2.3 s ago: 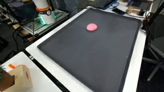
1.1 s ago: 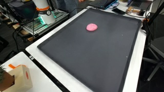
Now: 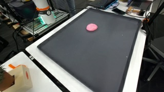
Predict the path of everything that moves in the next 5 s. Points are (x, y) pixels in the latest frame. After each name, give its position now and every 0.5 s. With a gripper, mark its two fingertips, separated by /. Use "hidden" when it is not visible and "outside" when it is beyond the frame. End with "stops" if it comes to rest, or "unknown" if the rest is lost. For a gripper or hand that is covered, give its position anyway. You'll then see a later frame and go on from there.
gripper: outside outside outside outside (84, 1)/outside (81, 14)/(81, 13) (80, 24)/(80, 22) (83, 25)/(83, 24) (85, 26)/(85, 24) (88, 28)/(88, 27) (90, 29)/(91, 28)

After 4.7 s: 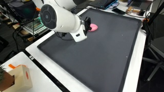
thin wooden stick: hidden hidden hidden (98, 11) (98, 10) (99, 9) (100, 8) (100, 8) (100, 6) (101, 7) (102, 10)
gripper: (89, 29)/(89, 28) (91, 28)/(92, 27) (95, 21)/(96, 20) (97, 13)/(98, 11) (97, 7)/(98, 6) (99, 7)/(99, 6) (101, 5)/(102, 4) (101, 5)/(102, 4) (101, 3)/(102, 2) (102, 3)/(102, 4) (104, 7)/(104, 7)

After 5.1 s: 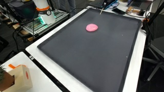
thin wooden stick: (102, 10) (100, 13) (98, 15) (97, 16) (97, 17) (99, 18) (102, 19) (104, 17) (105, 12) (103, 4) hidden
gripper: (104, 8)/(104, 8) (101, 11)/(102, 11) (100, 13)/(101, 13) (99, 14)/(99, 15) (99, 15)/(99, 16) (100, 15)/(100, 16) (104, 16)/(105, 17) (106, 15)/(107, 15) (107, 9)/(107, 9) outside outside

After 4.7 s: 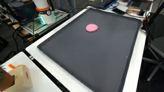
thin wooden stick: (102, 1) hidden hidden hidden (96, 2) (93, 13) (91, 20) (91, 22) (91, 24) stops
gripper: outside outside outside outside outside (93, 10)/(93, 9) (92, 18)/(92, 17) (92, 21)/(92, 20) (92, 22)/(92, 21) stops

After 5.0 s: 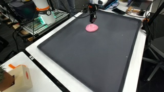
thin wooden stick: (92, 24) (92, 24) (92, 24) (92, 22) (93, 18) (94, 13) (94, 7) (95, 2) (95, 2) (96, 2) (97, 2)
gripper: (92, 23)/(92, 22) (92, 23)/(92, 22) (92, 23)/(92, 22) (92, 21)/(92, 20) (94, 16)/(93, 15) (94, 10)/(94, 10) (95, 3)/(94, 2) outside outside outside outside

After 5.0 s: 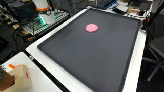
thin wooden stick: (97, 2) hidden hidden hidden hidden hidden hidden hidden hidden hidden (93, 15)
gripper: outside (96, 6)/(95, 4) (94, 14)/(94, 12) (92, 21)/(92, 20) (90, 28)/(90, 26) (89, 30)/(89, 29) (90, 30)/(90, 28) (93, 24)/(93, 23) (94, 18)/(94, 17) (93, 16)/(93, 14) (93, 13)/(93, 12)

